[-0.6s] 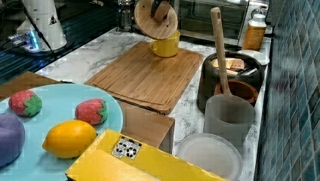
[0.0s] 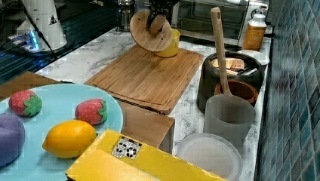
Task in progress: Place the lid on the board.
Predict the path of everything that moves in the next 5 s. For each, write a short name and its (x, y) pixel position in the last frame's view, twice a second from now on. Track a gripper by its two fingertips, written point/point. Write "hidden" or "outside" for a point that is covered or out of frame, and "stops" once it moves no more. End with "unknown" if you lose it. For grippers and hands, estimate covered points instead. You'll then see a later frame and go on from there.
round wooden lid with knob: (151, 30) (140, 41) (129, 53) (121, 62) (127, 66) (131, 71) (129, 78) (129, 81) stops
black robot gripper: (148, 29)/(161, 31) (136, 40)/(149, 43) (124, 51)/(137, 54) (116, 61)/(129, 64) (121, 65)/(134, 67) (124, 69)/(139, 70) (117, 70)/(142, 72) (116, 65)/(145, 68) (118, 56)/(149, 58) (122, 47)/(153, 49) (124, 45)/(155, 47)

